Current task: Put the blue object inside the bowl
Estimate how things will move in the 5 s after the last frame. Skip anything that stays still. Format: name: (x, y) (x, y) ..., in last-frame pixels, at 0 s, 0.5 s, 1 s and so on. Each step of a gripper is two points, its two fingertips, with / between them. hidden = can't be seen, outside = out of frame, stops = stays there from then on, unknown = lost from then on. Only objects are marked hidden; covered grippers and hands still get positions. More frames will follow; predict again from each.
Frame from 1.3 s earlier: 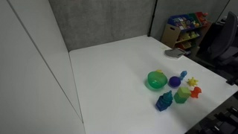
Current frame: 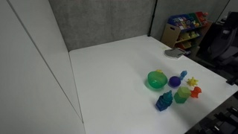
light blue toy: (183, 75) (183, 75) (183, 75) (183, 75) (183, 75) (183, 75) (183, 75) (182, 70) (180, 63) (173, 67) (165, 73)
gripper: outside/(225, 40) (228, 46)/(213, 45) (217, 55)/(202, 53) (206, 64)/(192, 62) (199, 67)/(187, 65) (194, 72)/(182, 71) (189, 76)/(180, 75) (187, 72)/(181, 72) (182, 62)/(178, 62) (174, 64)/(170, 65) (173, 70)/(166, 71)

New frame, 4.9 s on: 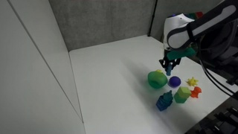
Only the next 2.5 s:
light blue toy: (169, 70) (154, 81) stops
gripper: (172, 70)/(167, 71) (177, 67)/(165, 70) (188, 56)/(174, 59) (207, 37)/(192, 40) (229, 22)/(214, 24) outside

